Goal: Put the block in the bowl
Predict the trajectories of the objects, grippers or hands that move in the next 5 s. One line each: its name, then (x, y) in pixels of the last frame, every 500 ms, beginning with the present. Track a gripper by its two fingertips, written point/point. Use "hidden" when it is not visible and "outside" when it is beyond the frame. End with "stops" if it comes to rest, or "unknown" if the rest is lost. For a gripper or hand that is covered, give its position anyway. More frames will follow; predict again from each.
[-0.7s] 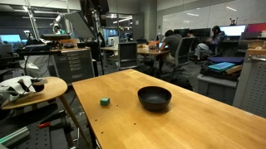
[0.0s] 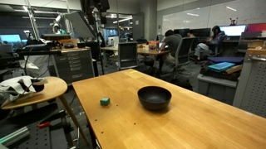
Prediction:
green block: (105, 101) (105, 101) (105, 101) (105, 101) (105, 101) (105, 101) (105, 101) (105, 101) (104, 99) (104, 98) (104, 94)
gripper: (104, 23)/(93, 25) (102, 33)/(96, 33) (91, 48)/(94, 47) (91, 63)/(98, 58) (95, 75)/(102, 68) (96, 88)/(103, 80) (95, 98)/(102, 89) (96, 105)/(103, 95) (104, 106)/(109, 98) (104, 100)/(106, 96) (103, 99)/(105, 95)

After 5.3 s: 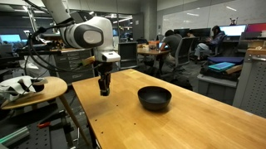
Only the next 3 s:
green block: (105, 92) (119, 83) (132, 81) (144, 85) (152, 92) (156, 97) (158, 100)
gripper: (106, 95)/(107, 92) (120, 85)/(120, 82) (135, 83)/(134, 80) (148, 88)/(145, 85) (156, 95)/(153, 92) (158, 101)/(155, 97) (163, 93)/(155, 86)

